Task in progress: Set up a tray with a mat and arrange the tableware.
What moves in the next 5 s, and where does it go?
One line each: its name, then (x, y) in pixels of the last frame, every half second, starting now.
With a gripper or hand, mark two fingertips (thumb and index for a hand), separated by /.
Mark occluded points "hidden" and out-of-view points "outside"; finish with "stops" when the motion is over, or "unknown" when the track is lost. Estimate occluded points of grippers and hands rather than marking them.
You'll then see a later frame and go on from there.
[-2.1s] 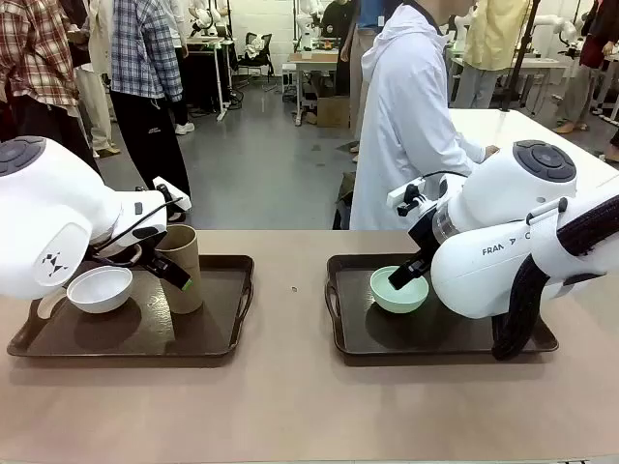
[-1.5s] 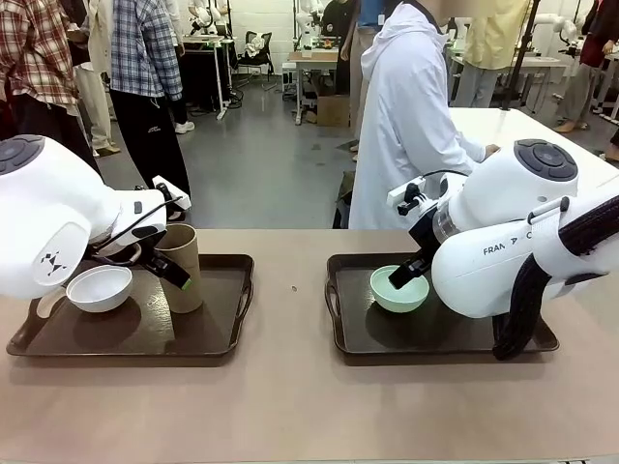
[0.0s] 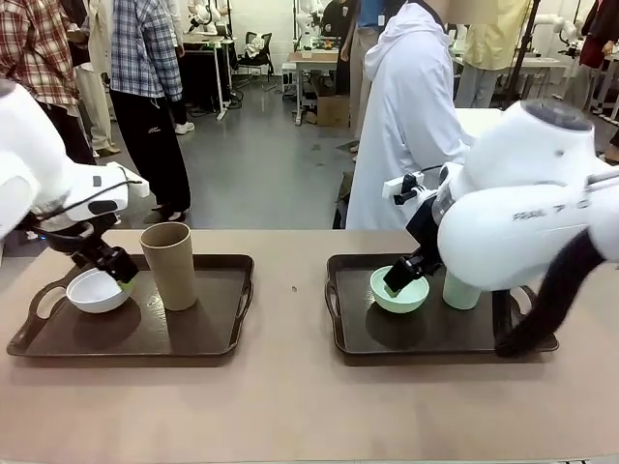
teal cloth mat: hidden hidden hidden (523, 146) (502, 151) (470, 160) (423, 174) (405, 189) (411, 202) (415, 205) (408, 203)
hand on the left: outside outside outside (521, 140)/(526, 147) (497, 142)/(500, 151) (455, 152)/(457, 158) (391, 160)/(389, 170) (370, 174)/(365, 183) (375, 187)/(369, 194) (376, 188)/(371, 196) (368, 188)/(363, 196)
hand on the right: outside (494, 146)/(501, 152) outside (507, 124)/(515, 129) (501, 135)/(505, 142) (477, 146)/(482, 149) (436, 159)/(446, 160) (431, 175)/(441, 180) (440, 189)/(452, 194) (443, 192)/(455, 196) (436, 188)/(447, 191)
robot's left gripper: (126, 284)/(88, 263) (89, 299)/(47, 280) (105, 260)/(73, 261) (50, 242)/(39, 266) (42, 234)/(30, 264) stops
robot's right gripper: (426, 271)/(391, 290) (503, 287)/(457, 311) (539, 248)/(499, 249) (610, 260)/(586, 241) outside/(606, 274) outside/(608, 277) stops

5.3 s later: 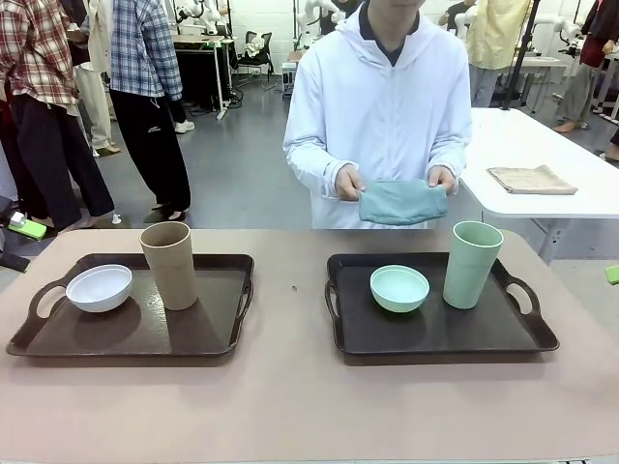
teal cloth mat: (403, 202) (401, 198) (398, 194) (395, 195) (395, 196) (394, 192) (394, 191) (398, 196) (400, 198) (400, 195) (399, 192)
hand on the left: (364, 188)/(359, 196) (379, 173)/(375, 186) (394, 157)/(391, 175) (396, 152)/(389, 172) (387, 158)/(377, 173) (381, 164)/(378, 176) (381, 165)/(380, 176) (391, 159)/(384, 173) (395, 155)/(383, 172) (370, 162)/(362, 176) (346, 170)/(341, 179)
hand on the right: (431, 185)/(442, 188) (423, 173)/(432, 179) (414, 161)/(421, 169) (400, 155)/(403, 165) (389, 152)/(389, 166) (397, 156)/(397, 167) (402, 158)/(402, 169) (401, 159)/(403, 169) (405, 160)/(408, 170) (429, 160)/(428, 170) (453, 159)/(448, 170)
robot's left gripper: (41, 236)/(28, 266) (42, 235)/(29, 265) (83, 174)/(64, 183) (172, 177)/(154, 169) (243, 205)/(231, 188) (278, 236)/(266, 221) (281, 235)/(269, 219) (291, 240)/(274, 224) (352, 235)/(319, 223) (391, 246)/(354, 236) (387, 244)/(350, 234)
robot's right gripper: outside/(608, 277) outside/(605, 276) (610, 256)/(579, 238) (586, 198)/(544, 179) (557, 204)/(521, 196) (550, 204)/(539, 211) (548, 202)/(538, 209) (534, 185)/(529, 204) (515, 204)/(521, 234) (519, 230)/(535, 259) (514, 227)/(530, 256)

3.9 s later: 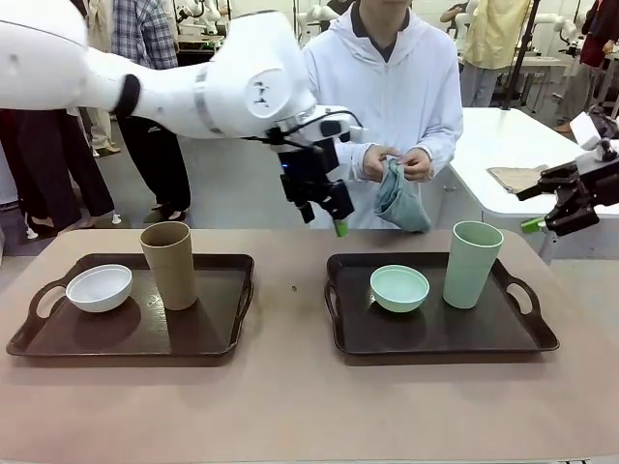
teal cloth mat: (400, 199) (400, 196) (399, 192) (399, 189) (405, 192) (404, 194) (397, 194) (397, 191) (398, 184) (400, 167) (402, 155)
hand on the left: (399, 154)/(387, 171) (375, 161)/(366, 175) (351, 168)/(345, 179) (334, 172)/(331, 180) outside outside outside outside (323, 152)/(319, 159) (328, 136)/(325, 145) (335, 117)/(333, 129)
hand on the right: (400, 160)/(404, 170) (424, 160)/(424, 170) (448, 159)/(444, 170) (467, 159)/(458, 170) (453, 159)/(447, 167) (424, 156)/(421, 163) (397, 152)/(394, 162) (416, 152)/(414, 162) (451, 146)/(454, 159) (476, 129)/(475, 141) (492, 110)/(481, 120)
robot's left gripper: (340, 235)/(309, 222) (391, 246)/(354, 236) (387, 244)/(350, 234) (379, 243)/(337, 233) (378, 262)/(333, 256) (380, 273)/(336, 268) (387, 274)/(344, 270) (396, 280)/(353, 277) (401, 287)/(359, 284) (394, 292)/(367, 290) (390, 290)/(372, 289)
robot's right gripper: (518, 198)/(522, 226) (515, 227)/(531, 257) (515, 227)/(531, 257) (510, 243)/(526, 271) (501, 254)/(516, 279) (481, 248)/(494, 275) (475, 254)/(490, 281) (464, 256)/(481, 282) (456, 262)/(474, 287) (452, 268)/(464, 285) (451, 269)/(463, 284)

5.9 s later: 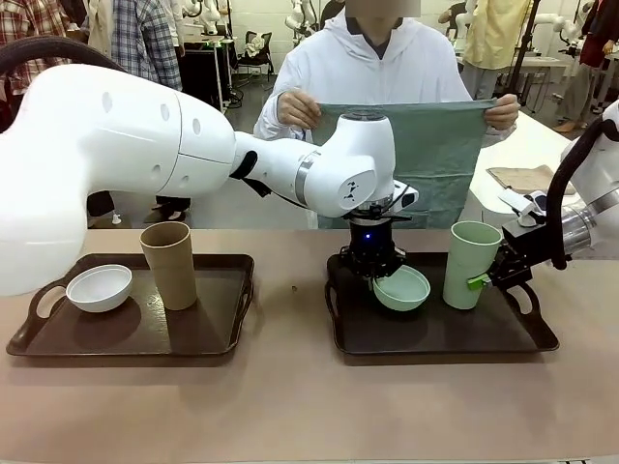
mint green bowl: (401, 287) (401, 255) (404, 205) (407, 176) (406, 177) (406, 178) (406, 177) (406, 177) (406, 177) (405, 184) (397, 222)
tall mint green cup: (470, 264) (501, 221) (533, 170) (545, 149) (543, 157) (543, 156) (543, 156) (543, 156) (543, 156) (538, 163) (513, 203)
teal cloth mat: (399, 168) (392, 173) (398, 170) (417, 194) (436, 252) (444, 292) (445, 320) stops
hand on the left: (320, 110)/(316, 122) outside outside (329, 148)/(323, 158) (344, 241)/(339, 252) (338, 281)/(337, 296) (320, 265)/(315, 277) (329, 235)/(323, 243) (329, 207)/(326, 214) (310, 229)/(306, 237) outside
hand on the right: (495, 102)/(485, 113) (487, 104)/(483, 115) (501, 99)/(500, 110) (531, 136)/(531, 149) (564, 228)/(564, 243) (562, 274)/(564, 286) (511, 261)/(531, 271) (478, 238)/(489, 243) (453, 212)/(453, 219) (429, 228)/(432, 236) (439, 228)/(442, 236)
robot's left gripper: (377, 289)/(375, 289) (372, 266)/(370, 266) (377, 200)/(374, 200) (375, 180)/(373, 180) (375, 181)/(373, 181) (375, 181)/(373, 181) (375, 181)/(373, 181) (375, 181)/(373, 181) (375, 181)/(373, 181) (375, 181)/(373, 181) (370, 223)/(368, 223)
robot's right gripper: (453, 265)/(468, 285) (475, 227)/(493, 249) (507, 173)/(528, 197) (514, 156)/(535, 180) (512, 162)/(533, 186) (512, 162)/(533, 185) (512, 162)/(533, 185) (512, 162)/(533, 185) (511, 162)/(533, 185) (511, 162)/(533, 185) (489, 204)/(509, 225)

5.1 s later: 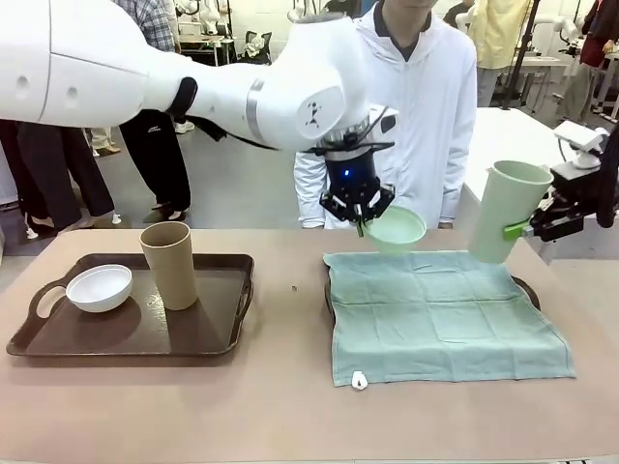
mint green bowl: (396, 230) (392, 257) (391, 264) (393, 268) (395, 273) (396, 278) stops
tall mint green cup: (508, 211) (499, 230) (495, 244) (483, 254) (473, 263) (471, 266) stops
beige cloth mat: (532, 180) (532, 180) (532, 180) (532, 180) (532, 180) (532, 180) (532, 180) (532, 180) (532, 180) (507, 158) (482, 165)
hand on the left: outside outside outside outside outside (460, 200)/(464, 207) (514, 177)/(514, 187) (537, 181)/(541, 190) (551, 175)/(556, 188) (527, 159)/(532, 166) (488, 163)/(488, 172)
hand on the right: (441, 228)/(444, 236) (440, 228)/(443, 237) (428, 227)/(432, 235) (425, 215)/(430, 219) (429, 198)/(434, 198) (459, 163)/(466, 162) (479, 153)/(488, 151) (502, 159)/(511, 156) (518, 164)/(527, 162) (508, 144)/(519, 147) (485, 150)/(496, 152)
robot's left gripper: (367, 233)/(365, 233) (364, 262)/(362, 262) (364, 268)/(362, 268) (365, 270)/(363, 270) (370, 277)/(368, 277) (374, 285)/(370, 285) (393, 281)/(352, 284) (388, 267)/(351, 271) (373, 245)/(334, 248) (355, 220)/(312, 217) (347, 193)/(301, 188)
robot's right gripper: (484, 213)/(503, 233) (476, 230)/(494, 250) (475, 246)/(493, 266) (472, 248)/(491, 269) (452, 264)/(472, 287) (452, 265)/(473, 289) (456, 263)/(479, 288) (487, 260)/(508, 279) (520, 240)/(520, 250) (517, 216)/(495, 219) (554, 197)/(515, 206)

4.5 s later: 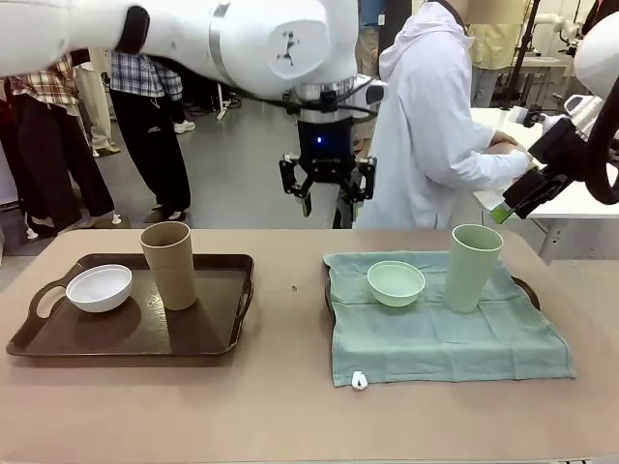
beige cloth mat: (507, 158) (482, 165) (458, 172) (387, 174) (305, 175) (239, 175) (201, 179) (170, 188) (154, 195) (162, 197) (160, 192)
hand on the left: (527, 159)/(532, 166) (488, 163)/(488, 172) (448, 168)/(445, 177) (372, 165)/(366, 174) (287, 160)/(279, 170) (229, 153)/(221, 163) (197, 151)/(189, 160) (158, 159)/(147, 166) (129, 172)/(116, 178) (130, 180)/(115, 188) (124, 178)/(110, 187)
hand on the right: (508, 144)/(519, 147) (485, 150)/(496, 152) (463, 155)/(472, 157) (403, 160)/(407, 166) (333, 164)/(333, 174) (262, 166)/(260, 180) (217, 176)/(215, 191) (191, 184)/(193, 199) (181, 184)/(189, 199) (192, 179)/(203, 194) (192, 173)/(202, 187)
robot's left gripper: (355, 220)/(312, 217) (347, 193)/(301, 188) (348, 195)/(303, 190) (348, 195)/(303, 190) (348, 195)/(303, 191) (312, 192)/(269, 188) (228, 175)/(186, 184) (145, 163)/(114, 190) (106, 181)/(81, 214) (111, 177)/(86, 209) (54, 186)/(39, 221)
robot's right gripper: (517, 216)/(495, 219) (554, 197)/(515, 206) (548, 200)/(511, 208) (548, 200)/(511, 208) (547, 200)/(510, 207) (570, 211)/(534, 210) (584, 224)/(558, 210) (585, 226)/(567, 200) (608, 237)/(596, 208) (602, 238)/(589, 208) (593, 271)/(590, 237)

